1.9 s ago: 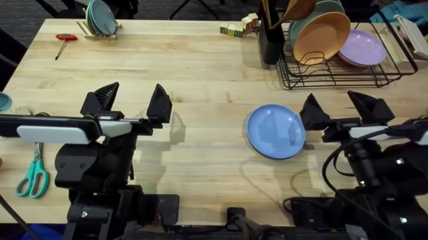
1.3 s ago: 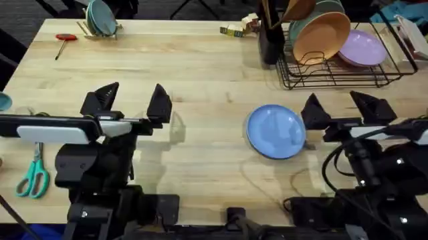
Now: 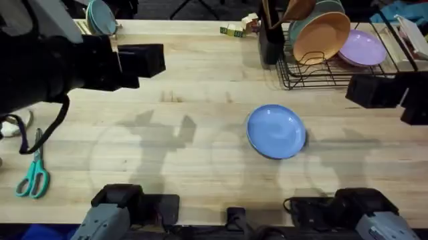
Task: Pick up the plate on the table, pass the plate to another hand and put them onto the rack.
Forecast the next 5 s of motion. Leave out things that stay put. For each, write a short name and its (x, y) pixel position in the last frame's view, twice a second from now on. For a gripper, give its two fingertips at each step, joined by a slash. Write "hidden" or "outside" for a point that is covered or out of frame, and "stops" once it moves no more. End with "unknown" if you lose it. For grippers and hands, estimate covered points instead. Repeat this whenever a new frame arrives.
blue plate: (276, 132) (276, 132) (276, 132) (276, 132) (276, 132) (276, 132) (276, 132) (276, 130) (269, 120) (263, 110) (256, 98)
robot's left gripper: (107, 50)/(153, 52) (119, 55)/(163, 60) (187, 73)/(222, 86) (227, 91)/(260, 104) (236, 104)/(270, 105) (231, 112)/(263, 115) (229, 118)/(258, 122) (237, 121)/(256, 125) (247, 121)/(247, 121) (243, 100)/(243, 100) (235, 77)/(235, 77)

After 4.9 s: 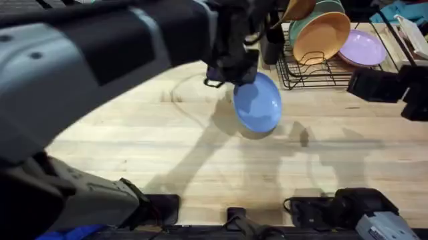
blue plate: (257, 102) (250, 84) (253, 81) (258, 84) (258, 84) (256, 83) (253, 80) (255, 71) (272, 64) (322, 39) (358, 26)
robot's left gripper: (239, 81)/(239, 81) (224, 58)/(224, 58) (230, 56)/(230, 56) (233, 57)/(233, 57) (233, 57)/(233, 57) (231, 57)/(231, 57) (215, 56)/(246, 55) (192, 18)/(234, 16) outside stops
robot's right gripper: (358, 73)/(407, 77) (337, 74)/(377, 78) (308, 72)/(333, 87) (287, 76)/(311, 92) (277, 75)/(301, 89) (282, 85)/(282, 85) (282, 81)/(282, 81) (282, 74)/(282, 74) (302, 59)/(302, 59) (367, 24)/(367, 24) outside

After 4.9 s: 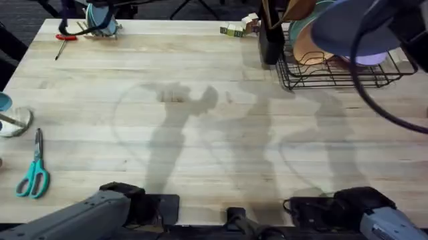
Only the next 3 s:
blue plate: (358, 26) (357, 28) (347, 34) (336, 41) (325, 48) stops
robot's right gripper: outside outside (371, 4)/(371, 4) (344, 22)/(344, 22) (335, 31)/(336, 29) (328, 48)/(344, 12) (340, 23)/outside

